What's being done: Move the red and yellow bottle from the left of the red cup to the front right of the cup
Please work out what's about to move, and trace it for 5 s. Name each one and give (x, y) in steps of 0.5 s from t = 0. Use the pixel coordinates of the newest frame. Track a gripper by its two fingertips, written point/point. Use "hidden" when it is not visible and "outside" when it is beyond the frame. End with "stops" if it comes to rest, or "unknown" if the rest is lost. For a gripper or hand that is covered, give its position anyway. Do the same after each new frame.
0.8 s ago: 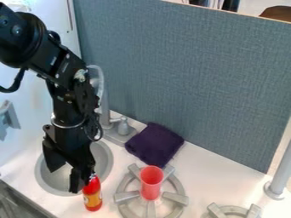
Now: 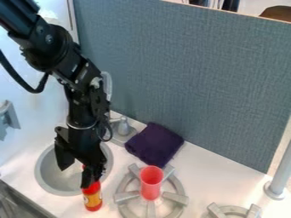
red and yellow bottle: (91, 189) (91, 189) (93, 190) (97, 191) (101, 192) hidden hidden (170, 216) (174, 216) stops
black robot gripper: (64, 169)/(85, 187) (70, 170)/(91, 188) (75, 172)/(94, 188) (79, 174)/(92, 186) (83, 176)/(91, 184) (123, 198)/(130, 205) (153, 214)/(163, 216) (160, 216)/(171, 216) (163, 216)/(177, 216) (156, 196)/(174, 211) (133, 143)/(154, 165)

